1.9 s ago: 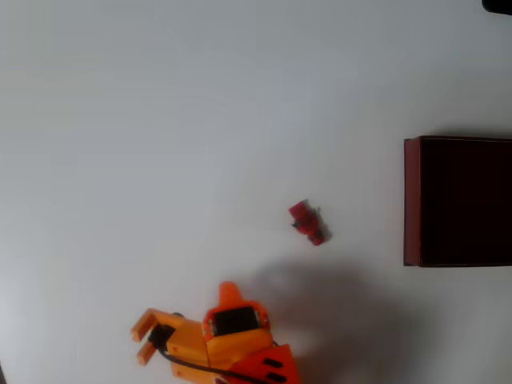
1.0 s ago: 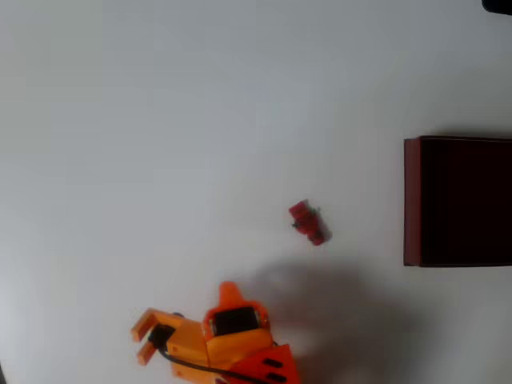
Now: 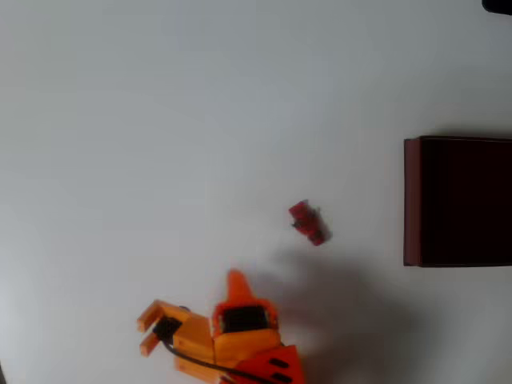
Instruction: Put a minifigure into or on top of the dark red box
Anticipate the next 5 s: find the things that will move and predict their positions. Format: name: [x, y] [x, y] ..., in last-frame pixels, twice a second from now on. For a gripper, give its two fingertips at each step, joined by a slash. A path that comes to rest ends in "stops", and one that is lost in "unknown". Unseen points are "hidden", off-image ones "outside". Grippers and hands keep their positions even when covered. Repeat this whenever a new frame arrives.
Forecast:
gripper: [234, 285]/[234, 277] [249, 290]/[250, 288] [242, 288]/[265, 274] [252, 280]/[281, 266] [261, 267]/[291, 250] [268, 235]/[297, 218] [287, 212]/[315, 196] [296, 213]/[323, 199] [294, 217]/[321, 203] [291, 219]/[318, 205] [298, 222]/[326, 209]

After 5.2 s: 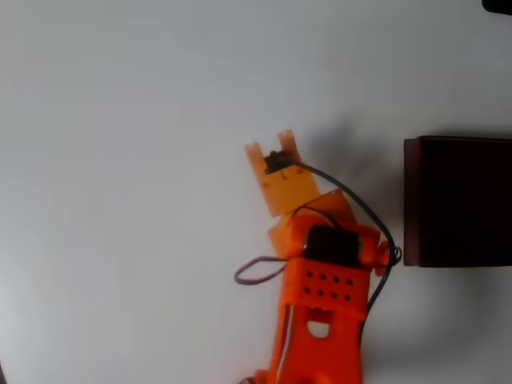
gripper: [300, 226]/[328, 213] [303, 237]/[331, 224] [299, 244]/[327, 232] [297, 248]/[324, 237] [296, 243]/[322, 233] [298, 239]/[317, 232] [298, 241]/[306, 238] [306, 243]/[314, 239] [322, 242]/[331, 238] [386, 254]/[395, 249] [461, 244]/[470, 240]

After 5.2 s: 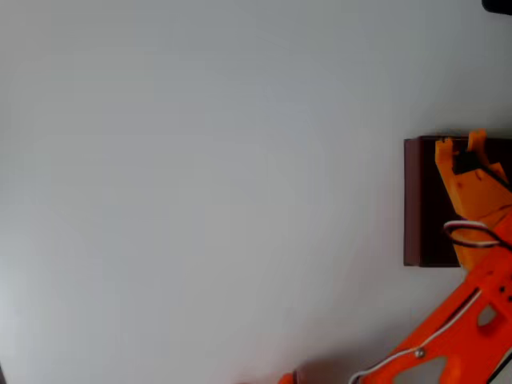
gripper: [468, 230]/[476, 226] [470, 219]/[479, 216] [467, 231]/[483, 225] [421, 254]/[438, 245] [344, 280]/[359, 267] [290, 286]/[302, 272] [252, 291]/[258, 277] [231, 289]/[231, 288] [219, 277]/[219, 277] [222, 287]/[222, 287] [224, 288]/[224, 288]

